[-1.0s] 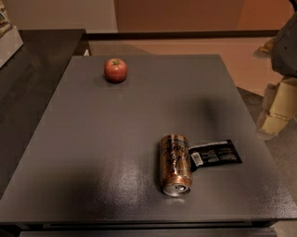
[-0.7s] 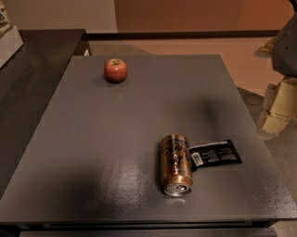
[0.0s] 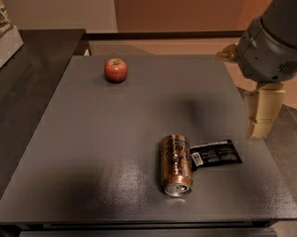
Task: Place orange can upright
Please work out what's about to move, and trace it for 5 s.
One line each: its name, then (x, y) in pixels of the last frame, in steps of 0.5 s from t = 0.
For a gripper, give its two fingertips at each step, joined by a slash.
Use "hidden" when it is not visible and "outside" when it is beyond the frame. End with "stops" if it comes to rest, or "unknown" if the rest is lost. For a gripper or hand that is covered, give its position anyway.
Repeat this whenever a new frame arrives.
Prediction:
orange can: (177, 165) (177, 165) (178, 165) (178, 165) (178, 165) (178, 165) (178, 165) (177, 164) (173, 159) (151, 142) (132, 122)
robot gripper: (216, 56)/(253, 138) (180, 68)/(240, 144) (153, 89)/(234, 153) (150, 113)/(237, 158) (147, 138)/(239, 164) (145, 158)/(236, 169) (147, 169)/(223, 174) (155, 169)/(199, 172) (151, 163)/(191, 168) (131, 142)/(165, 153) (115, 120)/(144, 137)

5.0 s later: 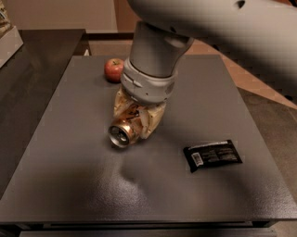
orange can: (132, 122) (130, 112) (129, 106) (127, 101) (121, 95) (122, 97) (125, 99) (130, 102) (134, 105) (136, 107) (137, 108)
robot gripper: (115, 120)/(144, 137) (114, 104)/(133, 128) (118, 97)/(126, 121) (119, 90)/(118, 113) (115, 86)/(113, 107) (119, 85)/(115, 106) (124, 86)/(120, 107) (129, 89)/(125, 110) (133, 92)/(129, 112) (136, 94)/(132, 115) (137, 96)/(134, 117)

